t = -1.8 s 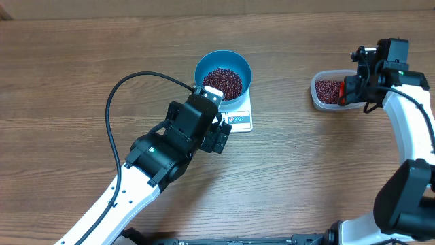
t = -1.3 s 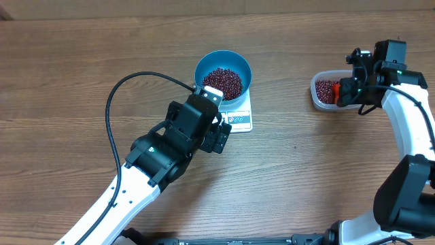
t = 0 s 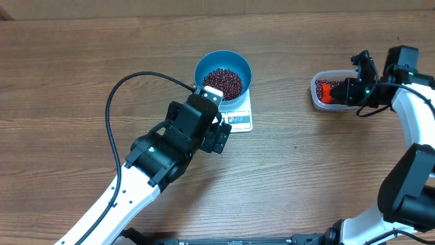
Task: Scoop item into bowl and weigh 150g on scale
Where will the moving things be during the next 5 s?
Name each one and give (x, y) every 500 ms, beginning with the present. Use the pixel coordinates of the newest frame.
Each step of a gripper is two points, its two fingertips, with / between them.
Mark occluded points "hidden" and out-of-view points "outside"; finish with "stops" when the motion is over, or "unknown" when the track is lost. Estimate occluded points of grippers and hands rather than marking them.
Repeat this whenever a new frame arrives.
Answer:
red scoop with blue handle: (332, 93) (342, 95) (348, 93) (343, 90) (331, 87) (293, 87) (269, 83) (257, 77) (250, 70) (247, 62) (249, 61)
robot's right gripper: (332, 93)/(332, 93) (348, 96)/(348, 96) (362, 97)/(362, 97) (360, 93)/(360, 93) (357, 92)/(357, 92) (316, 89)/(316, 89) (286, 82)/(286, 82) (275, 77)/(275, 77) (268, 72)/(268, 72) (261, 62)/(261, 62) (262, 62)/(262, 62)

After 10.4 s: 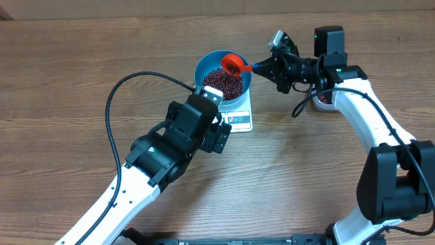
red scoop with blue handle: (241, 66) (241, 66) (241, 66) (241, 66) (247, 66) (280, 56) (312, 69) (344, 82) hidden (341, 90) (334, 93)
robot's right gripper: (255, 68)/(255, 68) (255, 68)/(255, 68) (255, 68)/(255, 68) (255, 68)/(255, 68) (253, 70)/(253, 70) (313, 54)/(313, 54) (356, 76)/(356, 76) (356, 84)/(356, 84) (363, 84)/(363, 84) (351, 82)/(351, 82) (336, 86)/(349, 97)

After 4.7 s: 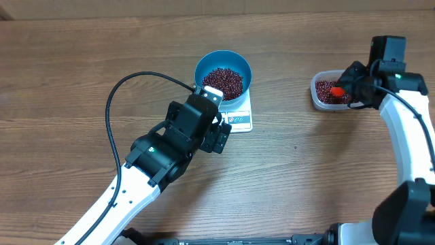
red scoop with blue handle: (341, 90) (334, 94) (335, 97) stops
robot's right gripper: (348, 84)/(348, 84) (334, 89)/(350, 102) (339, 102)/(359, 116) (332, 102)/(361, 115) (337, 100)/(371, 111) stops

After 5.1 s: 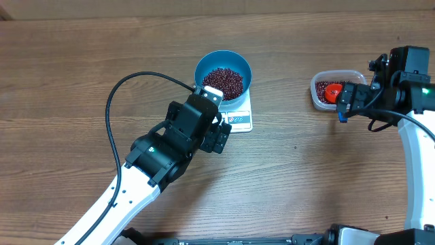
robot's left gripper: (187, 110)/(223, 125) (187, 110)/(223, 125) (187, 110)/(223, 125) (187, 110)/(223, 125) (187, 110)/(223, 125) (187, 110)/(223, 125) (187, 110)/(222, 125) (154, 123)/(192, 132) (141, 139)/(177, 145) (130, 136)/(165, 141) (128, 143)/(163, 145)

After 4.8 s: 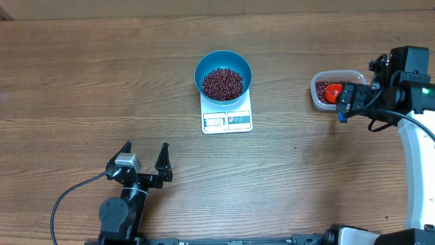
robot's left gripper: (131, 142)/(165, 144) (120, 143)/(157, 144) stops
robot's right gripper: (338, 101)/(374, 108) (338, 101)/(374, 108) (338, 101)/(374, 108) (338, 101)/(374, 108) (338, 101)/(374, 108) (338, 101)/(374, 108) (340, 68)/(376, 74) (334, 82)/(370, 84) (331, 110)/(368, 108) (326, 126)/(362, 123) (324, 131)/(358, 131)

